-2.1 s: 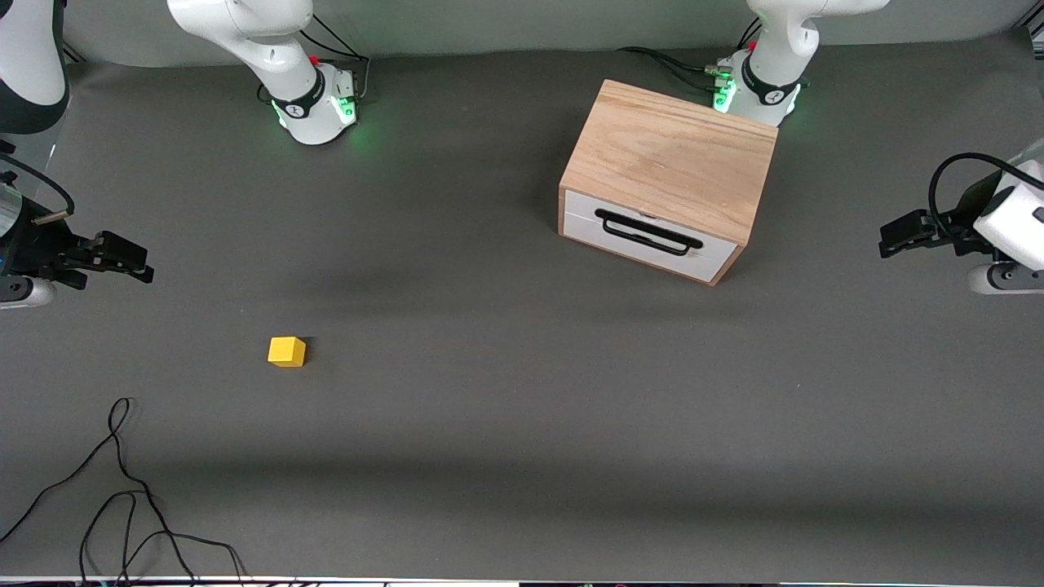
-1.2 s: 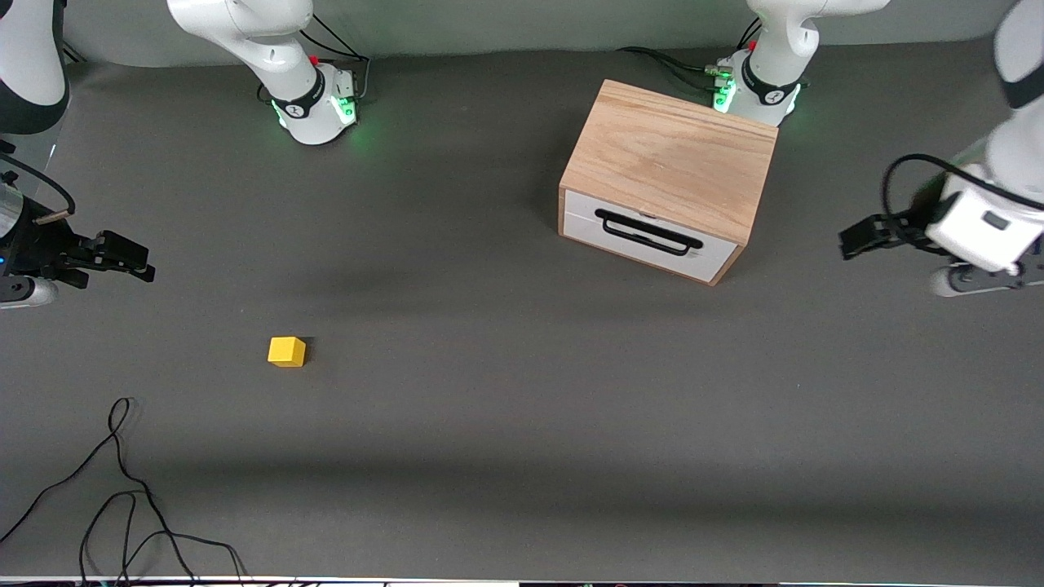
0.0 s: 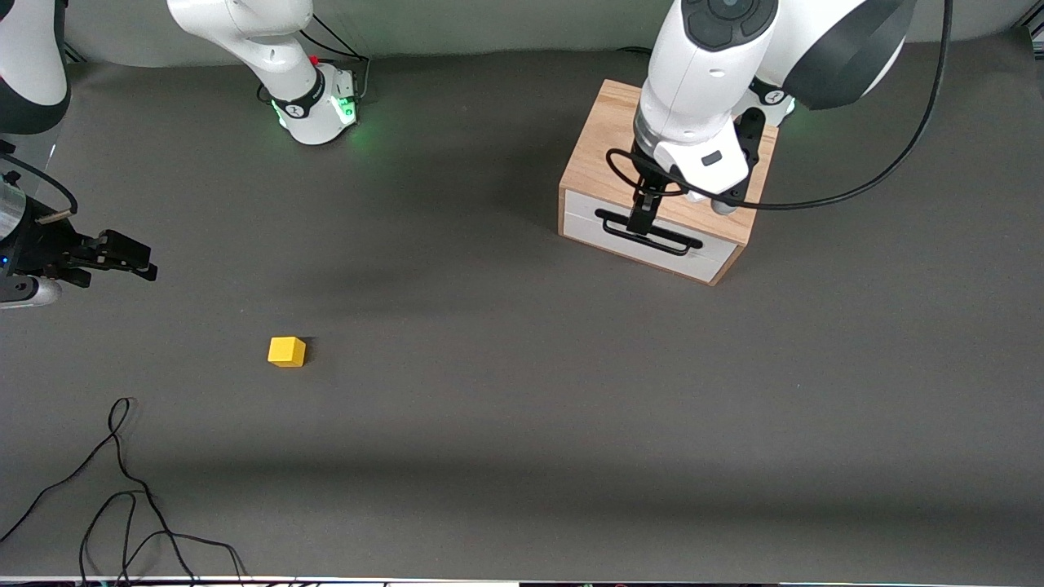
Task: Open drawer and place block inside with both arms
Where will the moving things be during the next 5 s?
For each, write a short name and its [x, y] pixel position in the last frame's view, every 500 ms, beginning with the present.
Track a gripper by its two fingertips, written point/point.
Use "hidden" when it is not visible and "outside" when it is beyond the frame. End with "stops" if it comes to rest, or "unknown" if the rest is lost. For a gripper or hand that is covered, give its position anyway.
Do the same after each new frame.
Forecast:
white-fronted wooden drawer: [661, 197] [661, 197] [661, 197] [661, 197] [661, 197] [661, 197] [657, 206] [652, 220] [645, 240] [640, 251] [637, 259]
robot's left gripper: [636, 224]/[653, 169] [622, 241]/[638, 189] [624, 248]/[644, 203] [628, 264]/[648, 221] [628, 278]/[647, 235] [627, 280]/[645, 238] [625, 288]/[644, 247] [617, 308]/[636, 267] [609, 331]/[629, 289] [596, 351]/[616, 310] [593, 356]/[614, 314]
robot's right gripper: [91, 281]/[152, 275] [91, 281]/[152, 275] [91, 281]/[152, 275] [91, 281]/[152, 275] [91, 281]/[152, 275] [91, 281]/[152, 275] [91, 281]/[152, 275] [92, 281]/[153, 275] [95, 282]/[155, 276] [109, 284]/[169, 276] [114, 285]/[174, 276]

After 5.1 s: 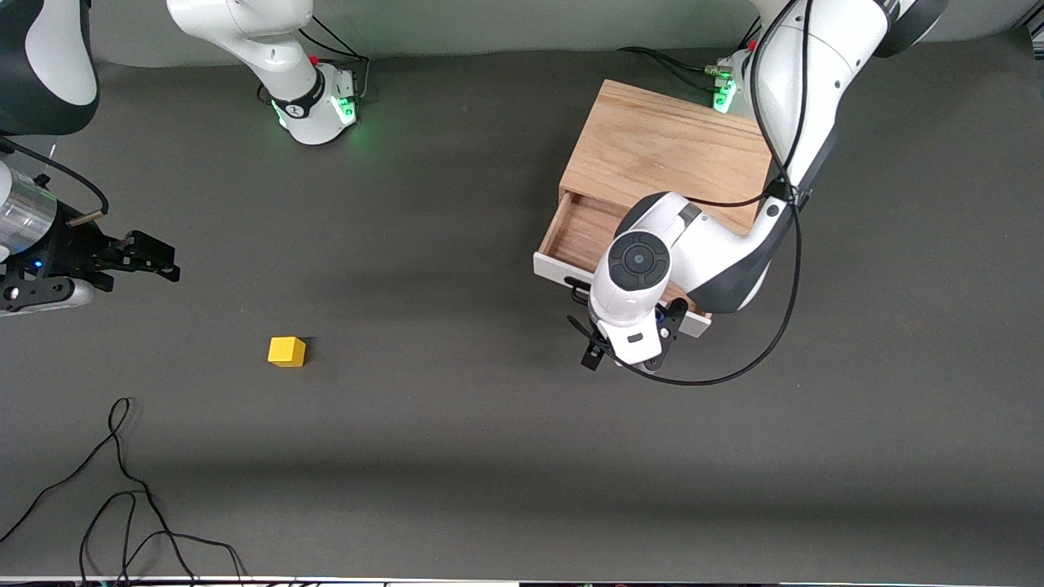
robot's left gripper: [593, 356]/[614, 315] [591, 357]/[614, 316] [591, 347]/[617, 307] [595, 336]/[622, 292] [685, 276]/[729, 229] [822, 220]/[887, 191] [863, 207]/[934, 195] [888, 213]/[958, 209] [900, 230]/[968, 225] [890, 238]/[958, 235] [890, 249]/[960, 248]
robot's right gripper: [114, 285]/[175, 276] [118, 290]/[179, 282] [121, 293]/[180, 284] [127, 303]/[186, 295] [128, 308]/[187, 300] [163, 335]/[216, 328] [224, 358]/[269, 355] [267, 358]/[308, 354] [268, 356]/[302, 353] [269, 362]/[293, 359] [250, 351]/[279, 352]

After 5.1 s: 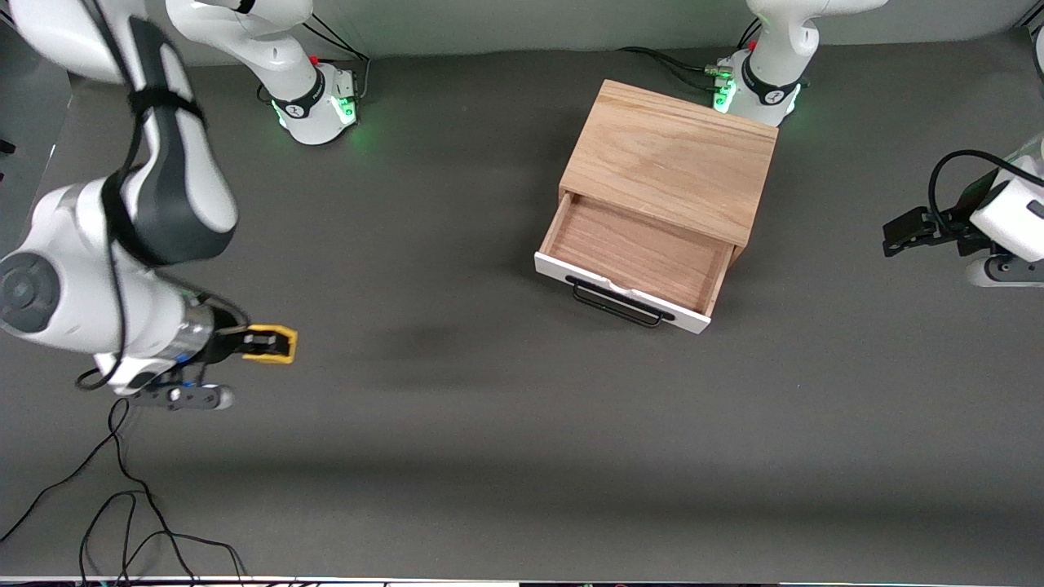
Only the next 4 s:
yellow block: [271, 344] [429, 286] [565, 243] [613, 249] [615, 261] stops
robot's right gripper: [260, 347]/[289, 349] [414, 283]/[446, 291] [561, 232]/[593, 237] [600, 252]/[627, 257] [596, 254]/[629, 262] [593, 251]/[640, 262] [537, 260]/[589, 275] [372, 291]/[431, 299] [187, 297]/[246, 302]

